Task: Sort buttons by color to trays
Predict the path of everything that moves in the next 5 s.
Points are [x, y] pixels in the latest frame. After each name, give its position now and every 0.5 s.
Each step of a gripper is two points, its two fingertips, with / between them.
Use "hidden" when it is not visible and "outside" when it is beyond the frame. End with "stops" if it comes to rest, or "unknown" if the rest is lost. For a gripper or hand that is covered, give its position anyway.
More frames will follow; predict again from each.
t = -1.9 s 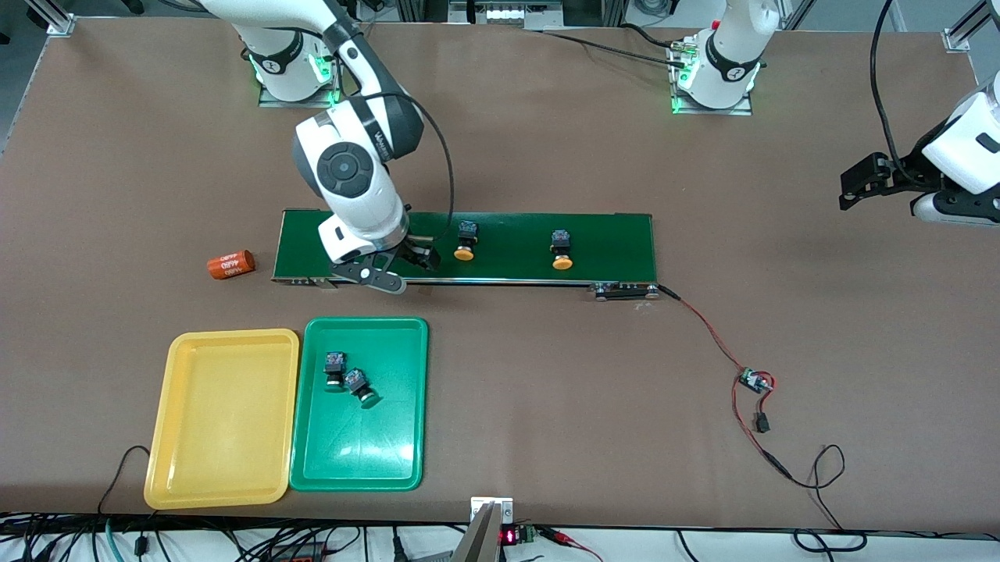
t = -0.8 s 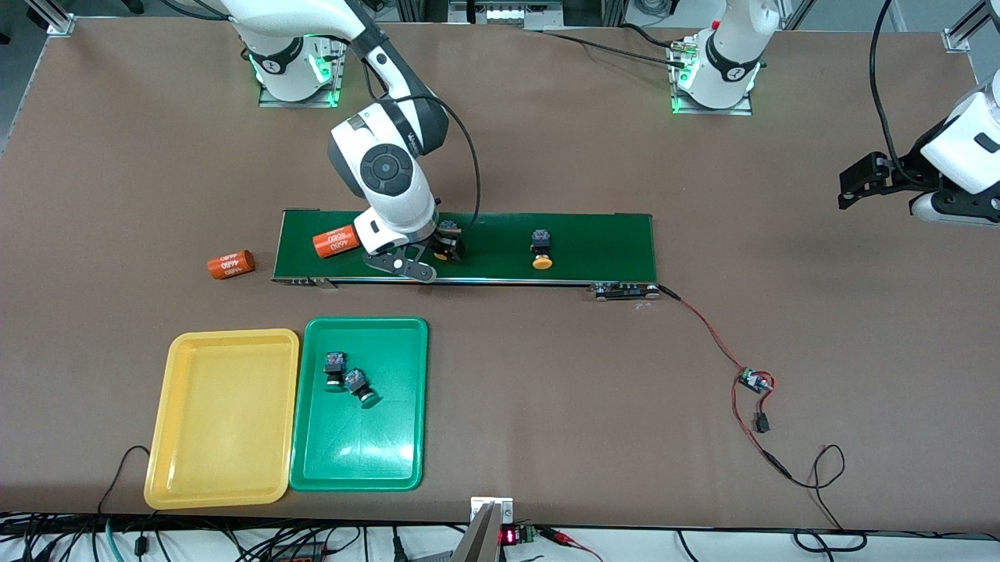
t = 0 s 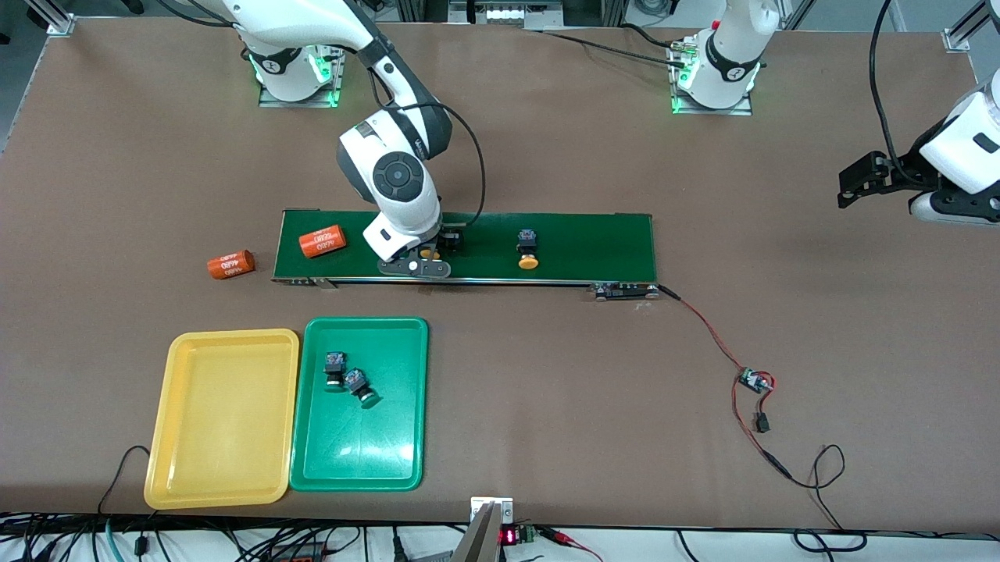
yellow push button with black body: [431, 244] [419, 248] [374, 271] [284, 304] [233, 322] [198, 335] [174, 350] [172, 377] [190, 389] [212, 406] [212, 406]
yellow push button with black body: [527, 250] [519, 250] [510, 250] [501, 250] [492, 249] [483, 248] [474, 248] [465, 248] [456, 248] [447, 248] [440, 248]
orange cylinder: [322, 240] [314, 243] hidden [295, 245] [288, 245] [279, 245] [266, 245] [266, 251] [259, 260] stops
robot's right gripper: [409, 248]/[448, 252] [410, 255]/[426, 256] [370, 278]/[386, 281] [288, 317]/[305, 318] [212, 343]/[229, 342] [202, 347]/[219, 346] [183, 361]/[200, 359] [171, 394]/[189, 392] [186, 404]/[203, 401] [196, 402]/[233, 396] [200, 390]/[245, 384]

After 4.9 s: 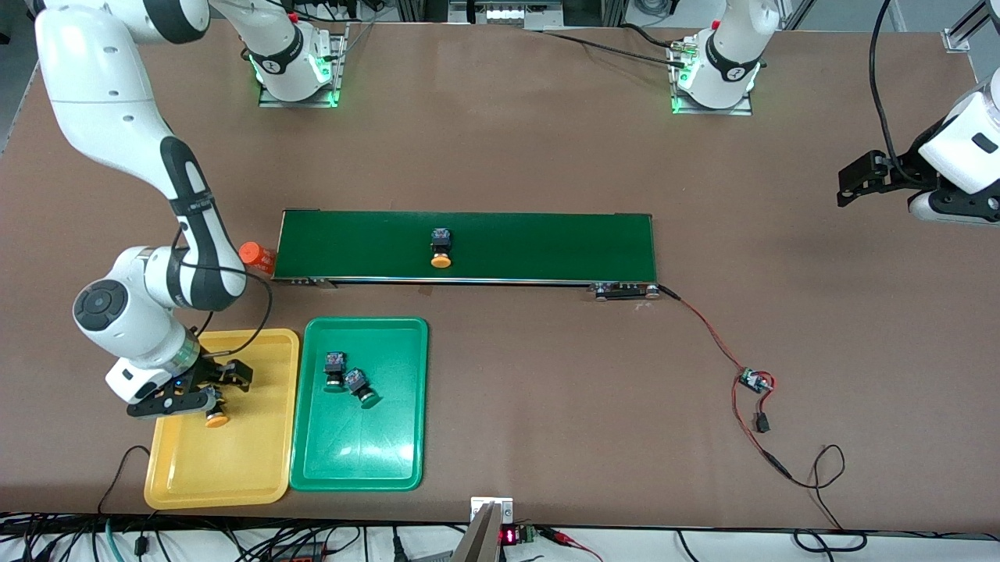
yellow push button with black body: [441, 248] [432, 248] [424, 248] [414, 248] [405, 248] [397, 248] [389, 247] [382, 246] [372, 247] [359, 254] [334, 287]
robot's right gripper: [199, 393]/[244, 388] [207, 339]/[254, 334] [246, 282]/[293, 283] [299, 266]/[343, 266] [332, 264]/[376, 265] [347, 256]/[391, 256] [356, 243]/[399, 242] [357, 243]/[398, 243] [361, 246]/[388, 247] [354, 256]/[372, 256] [324, 291]/[345, 289]

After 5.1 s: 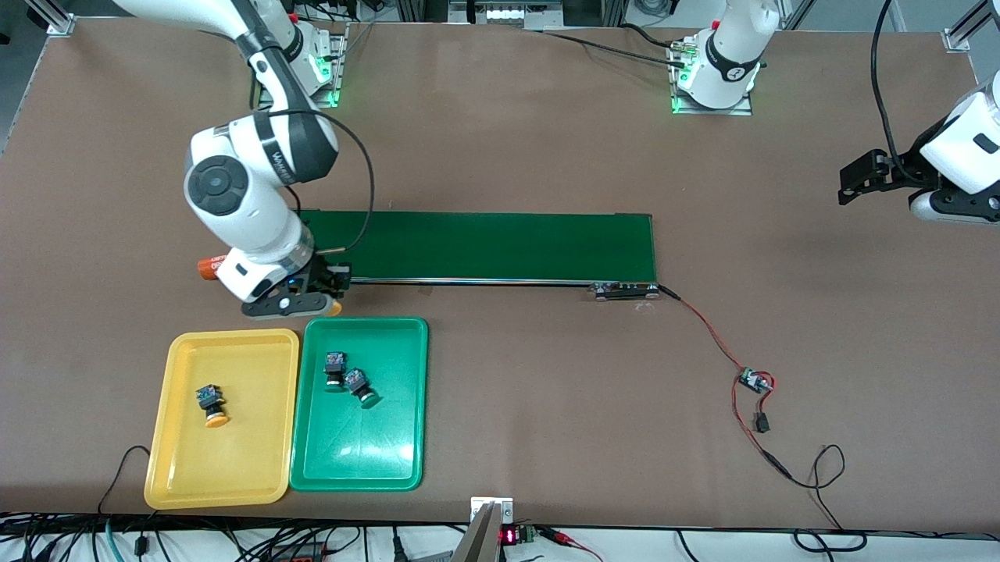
yellow push button with black body: [328, 295] [278, 350] [257, 385] [252, 395] stops
robot's right gripper: [316, 297]/[337, 296] [267, 355]/[289, 353] [247, 390]/[268, 387] [228, 398]/[260, 394] [210, 400]/[258, 396] [159, 354]/[213, 354] [86, 242]/[150, 246] [59, 189]/[120, 193] [72, 180]/[137, 181] [75, 179]/[139, 181] [86, 181]/[149, 181]

